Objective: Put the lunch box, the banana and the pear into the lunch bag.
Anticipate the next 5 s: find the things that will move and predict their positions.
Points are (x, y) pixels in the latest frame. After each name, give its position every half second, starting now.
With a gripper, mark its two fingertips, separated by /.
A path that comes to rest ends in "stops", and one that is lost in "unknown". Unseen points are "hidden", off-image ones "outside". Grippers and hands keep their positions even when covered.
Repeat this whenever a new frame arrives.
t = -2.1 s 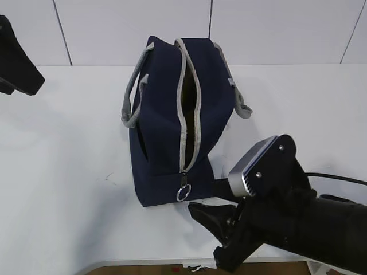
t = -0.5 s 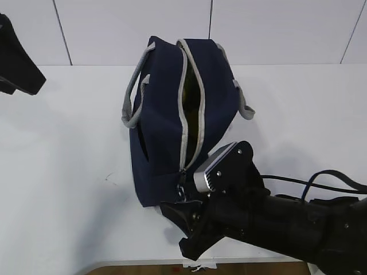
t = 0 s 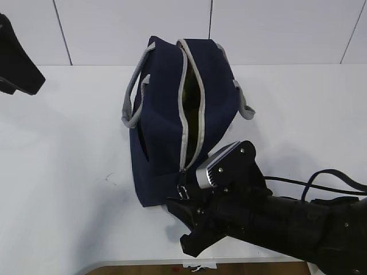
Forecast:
navy lunch bag with grey handles: (179, 117) (179, 117) (179, 117) (179, 117) (180, 115) (177, 110) (167, 104) (163, 95) (162, 93) (162, 95) (161, 97)
robot's left gripper: (18, 87)/(38, 87) (18, 87)/(37, 87) (19, 87)/(37, 87) (19, 87)/(37, 87) (19, 87)/(37, 87) (19, 87)/(37, 87) (19, 87)/(36, 87) (19, 122)/(36, 123) (83, 96)/(100, 99) (111, 91)/(133, 92) (129, 88)/(148, 87)
robot's right gripper: (172, 202)/(187, 189) (179, 195)/(184, 191) (184, 195)/(186, 194) (187, 190)/(187, 190) (195, 162)/(195, 162) (195, 133)/(195, 133) (177, 65)/(177, 65) (162, 31)/(162, 31) (162, 28)/(162, 28) (161, 21)/(161, 21) (161, 22)/(161, 22)

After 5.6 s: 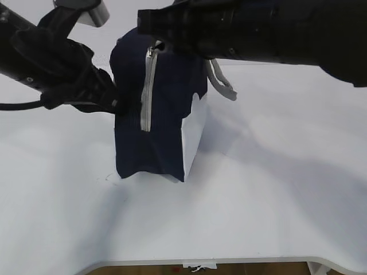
navy lunch bag with grey handles: (160, 100) (157, 105) (154, 110) (149, 114) (144, 117) (145, 127) (146, 136) (145, 142) (144, 143) (132, 140) (122, 135)
robot's left gripper: (128, 107)/(128, 107) (114, 121)/(114, 121) (109, 125)/(109, 125) (100, 123)/(100, 123) (93, 125)/(93, 125) (91, 129)/(91, 129) (81, 107)/(101, 115) (115, 59)/(136, 61) (135, 80)/(152, 82) (134, 78)/(134, 79) (125, 72)/(125, 72)
robot's right gripper: (162, 28)/(162, 28) (172, 22)/(172, 22) (180, 14)/(180, 14) (171, 13)/(171, 13) (191, 21)/(191, 21) (194, 31)/(194, 31) (190, 45)/(190, 45) (186, 46)/(186, 46) (186, 46)/(186, 46) (185, 46)/(185, 46) (191, 41)/(191, 41)

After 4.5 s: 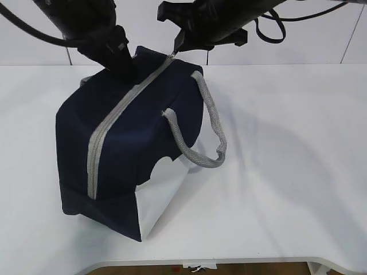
navy lunch bag with grey handles: (132, 140) (121, 134) (115, 127) (113, 125) (119, 133) (123, 142) (123, 147) (124, 148) stops
robot's left gripper: (133, 79)/(133, 79) (124, 71)/(124, 71) (111, 49)/(111, 49) (115, 52)/(115, 52) (127, 65)/(127, 65) (142, 83)/(142, 83) (138, 100)/(141, 102) (112, 75)/(126, 82) (51, 60)/(71, 68) outside outside
robot's right gripper: (185, 46)/(185, 46) (191, 41)/(191, 41) (199, 55)/(199, 55) (197, 74)/(197, 74) (196, 78)/(205, 79) (211, 70)/(230, 69) (230, 59)/(250, 55) (240, 39)/(262, 36) (280, 37)/(305, 33) outside outside

